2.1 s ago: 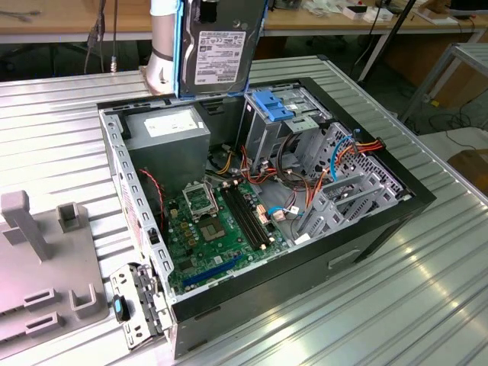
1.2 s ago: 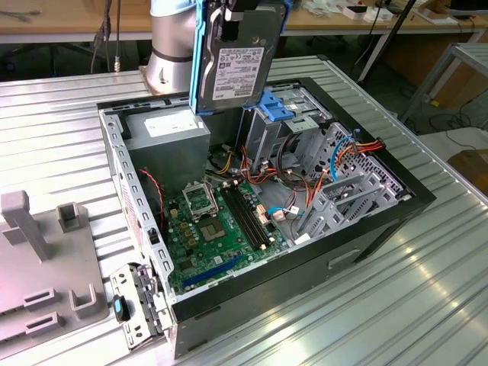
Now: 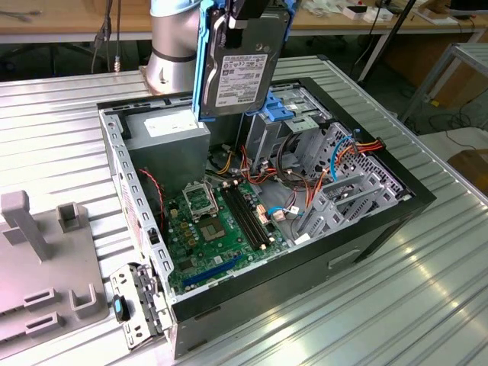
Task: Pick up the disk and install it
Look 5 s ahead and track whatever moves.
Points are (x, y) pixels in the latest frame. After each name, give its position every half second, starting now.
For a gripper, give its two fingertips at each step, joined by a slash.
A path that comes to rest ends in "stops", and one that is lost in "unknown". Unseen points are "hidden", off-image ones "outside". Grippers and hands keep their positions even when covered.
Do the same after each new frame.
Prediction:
hard drive in blue caddy: (242, 59) (242, 59) (242, 59) (242, 59) (244, 61) (246, 63) (246, 63) (247, 64) (251, 66) (267, 73) (283, 80)
gripper: (224, 35)/(234, 47) (224, 35)/(234, 47) (225, 35)/(234, 46) (225, 35)/(234, 47) (227, 37)/(236, 49) (228, 39)/(238, 51) (228, 39)/(238, 51) (229, 39)/(238, 51) (231, 42)/(240, 54) (242, 59)/(253, 72) (266, 63)/(277, 76)

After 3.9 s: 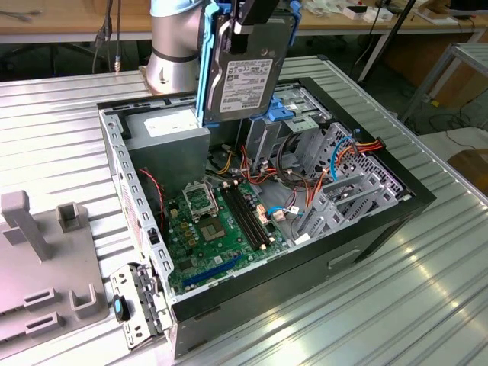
hard drive in blue caddy: (248, 65) (264, 72) (280, 79) (296, 85) (313, 92) (320, 100) (328, 108) (334, 114) (346, 120) (361, 126) (375, 127)
gripper: (230, 41)/(239, 53) (239, 55)/(249, 68) (262, 63)/(273, 76) (285, 63)/(297, 75) (299, 67)/(311, 79) (311, 78)/(324, 91) (316, 83)/(330, 97) (323, 88)/(337, 102) (338, 97)/(352, 112) (354, 102)/(369, 116) (370, 104)/(385, 118)

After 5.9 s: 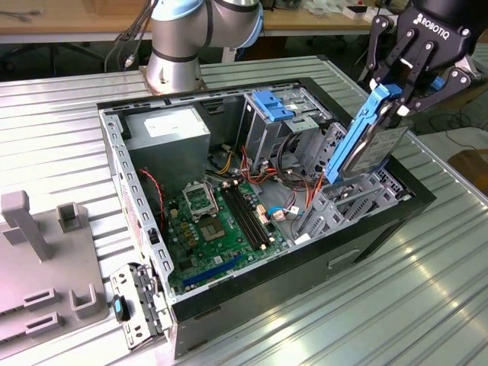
hard drive in blue caddy: (383, 132) (381, 139) (380, 144) (381, 147) stops
gripper: (374, 110)/(389, 124) (373, 119)/(387, 133) (375, 124)/(389, 138) (375, 126)/(390, 139) stops

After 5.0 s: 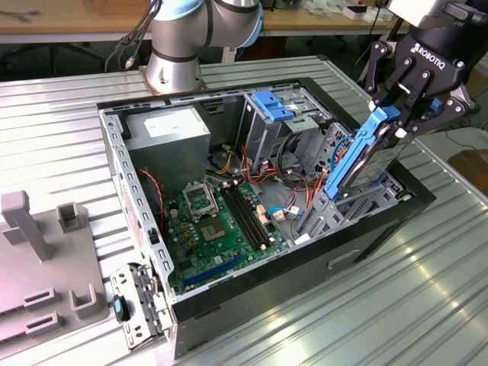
gripper: (373, 128)/(387, 141) (373, 128)/(387, 142) (372, 130)/(386, 144) (370, 132)/(384, 146) (369, 134)/(383, 148) stops

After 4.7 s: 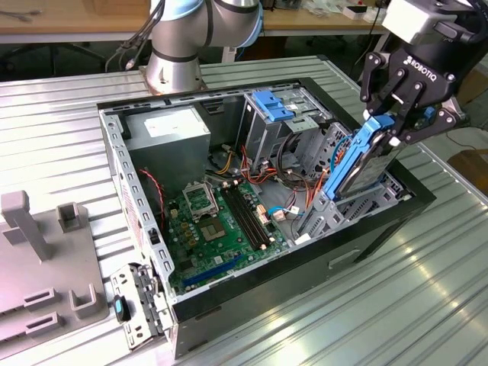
hard drive in blue caddy: (377, 156) (377, 156) (378, 156) (378, 156) (378, 156) (379, 156) (379, 156) (378, 157) (378, 158) (373, 164) (348, 194)

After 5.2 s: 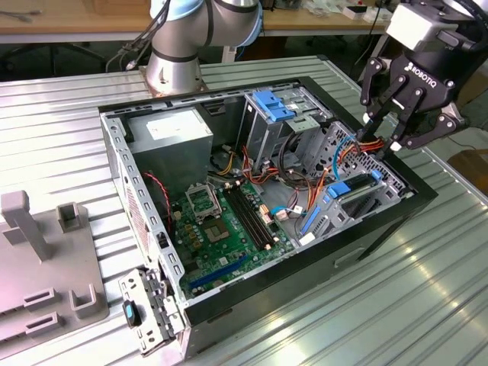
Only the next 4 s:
gripper: (368, 137)/(384, 154) (378, 143)/(386, 151) (387, 150)/(388, 150) (388, 150)/(388, 150) (396, 147)/(396, 148) (397, 148)/(397, 149) (401, 140)/(401, 140) (397, 135)/(398, 135) (395, 136)/(395, 136)

